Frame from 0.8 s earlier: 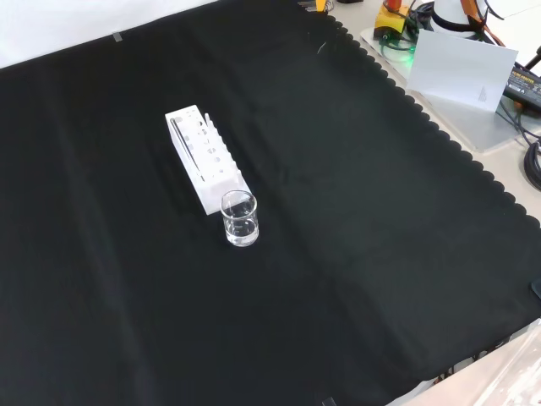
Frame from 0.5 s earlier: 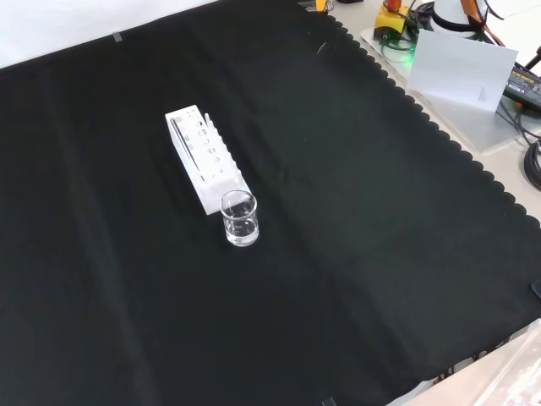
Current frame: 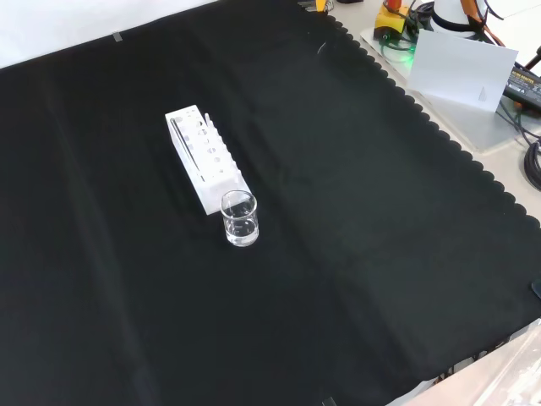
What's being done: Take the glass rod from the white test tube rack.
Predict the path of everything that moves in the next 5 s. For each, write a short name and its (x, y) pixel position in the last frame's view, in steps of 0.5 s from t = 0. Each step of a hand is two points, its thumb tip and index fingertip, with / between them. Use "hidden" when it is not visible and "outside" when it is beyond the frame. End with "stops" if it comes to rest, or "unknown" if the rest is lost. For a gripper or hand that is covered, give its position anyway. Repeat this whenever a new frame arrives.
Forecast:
white robot hand: outside outside outside outside outside (216, 14)/(138, 2) (196, 39)/(122, 28) (181, 67)/(109, 58) (175, 89)/(109, 87) (180, 101)/(119, 103) (183, 111)/(127, 115)

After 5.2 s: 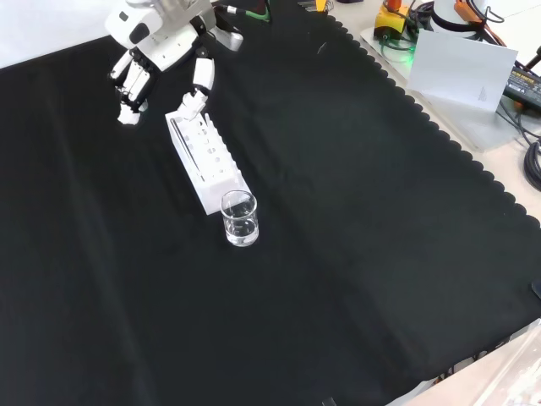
glass rod: (188, 150) (188, 150) (188, 150) (188, 150) (188, 150) (188, 150) (190, 146) (195, 135) (200, 128) (203, 103) (214, 100)
white robot hand: (184, 115)/(130, 120) (184, 123)/(136, 129) (184, 125)/(148, 131) (185, 128)/(156, 136) (182, 130)/(167, 135) (181, 130)/(171, 134) (186, 123)/(175, 126) (197, 105)/(185, 103) (206, 90)/(194, 89) (216, 65)/(202, 63) (226, 60)/(212, 58)

